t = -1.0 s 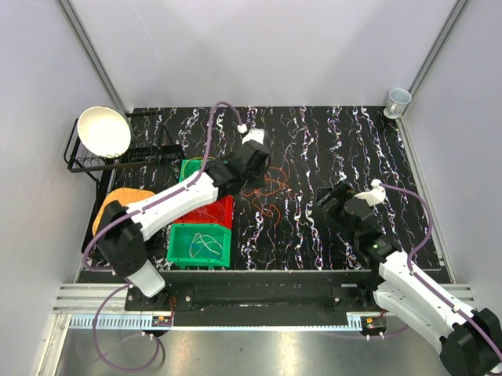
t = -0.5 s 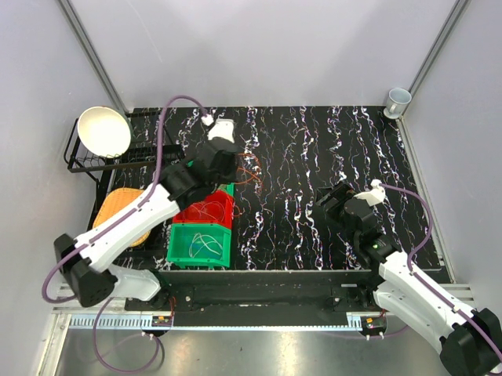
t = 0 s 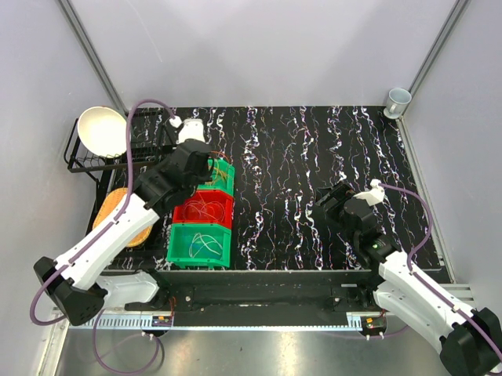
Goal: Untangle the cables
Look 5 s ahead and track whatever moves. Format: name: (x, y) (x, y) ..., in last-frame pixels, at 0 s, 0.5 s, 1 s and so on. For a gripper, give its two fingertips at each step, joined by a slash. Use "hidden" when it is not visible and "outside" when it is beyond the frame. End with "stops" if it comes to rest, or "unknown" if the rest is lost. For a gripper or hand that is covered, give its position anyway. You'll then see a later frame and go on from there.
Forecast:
orange cable: (214, 168) (196, 193) (188, 201) (190, 203) (203, 206) stops
robot's left gripper: (201, 165)/(201, 165) (187, 186)/(187, 186) (179, 189)/(179, 189) (179, 189)/(179, 189) (191, 194)/(191, 194) (196, 191)/(196, 191) (191, 194)/(202, 191) (185, 194)/(205, 189) (167, 191)/(190, 188) (153, 207)/(178, 203) (154, 209)/(180, 205)
robot's right gripper: (318, 190)/(336, 202) (318, 190)/(336, 203) (317, 190)/(336, 203) (317, 191)/(335, 203) (317, 191)/(335, 203) (317, 191)/(335, 203) (317, 191)/(335, 203) (317, 190)/(335, 203) (308, 185)/(329, 193) (336, 168)/(364, 176) (357, 180)/(382, 188)

